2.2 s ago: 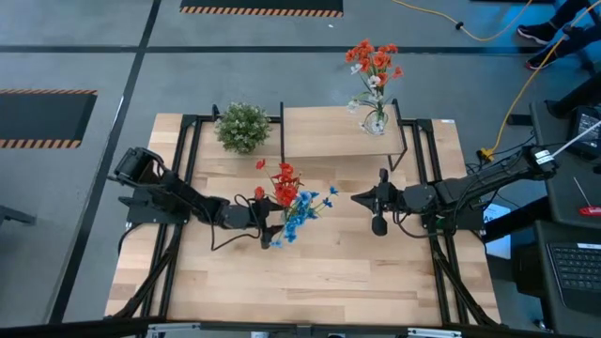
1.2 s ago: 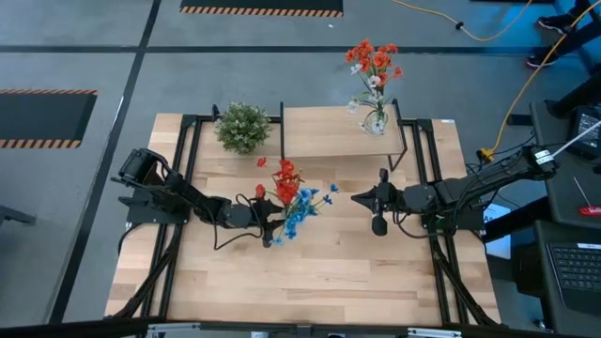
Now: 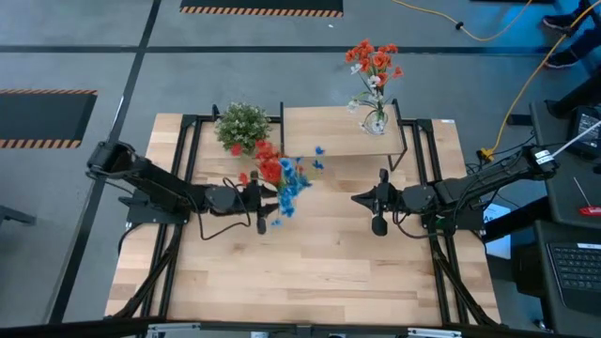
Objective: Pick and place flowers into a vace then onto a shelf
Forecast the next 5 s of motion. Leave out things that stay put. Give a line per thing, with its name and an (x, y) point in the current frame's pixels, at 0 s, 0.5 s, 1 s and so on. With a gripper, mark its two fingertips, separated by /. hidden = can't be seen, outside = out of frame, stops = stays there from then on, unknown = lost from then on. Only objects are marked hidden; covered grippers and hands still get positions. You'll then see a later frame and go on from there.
glass vase with red and blue flowers: (282, 179) (287, 154) (292, 130) (305, 106) (308, 103) (308, 103) (309, 109) (309, 102) (309, 92) stops
robot's left gripper: (287, 196)/(288, 202) (287, 170)/(289, 177) (298, 143)/(300, 149) (306, 121)/(309, 127) (306, 117)/(309, 122) (309, 117)/(312, 123) (309, 117)/(314, 126) (307, 113)/(313, 124) (305, 110)/(311, 122) (303, 111)/(309, 123) (291, 118)/(296, 128)

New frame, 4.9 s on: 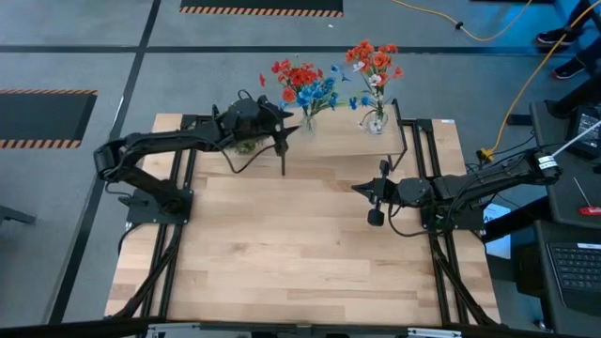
robot's left gripper: (294, 115)/(300, 127) (274, 140)/(274, 140) (247, 154)/(247, 154) (236, 159)/(236, 159) stops
robot's right gripper: (352, 188)/(352, 188) (352, 189)/(352, 189) (349, 182)/(349, 182) (357, 164)/(357, 163) (382, 162)/(382, 162) (385, 168)/(385, 168) (381, 177)/(381, 176) (379, 181)/(379, 180) stops

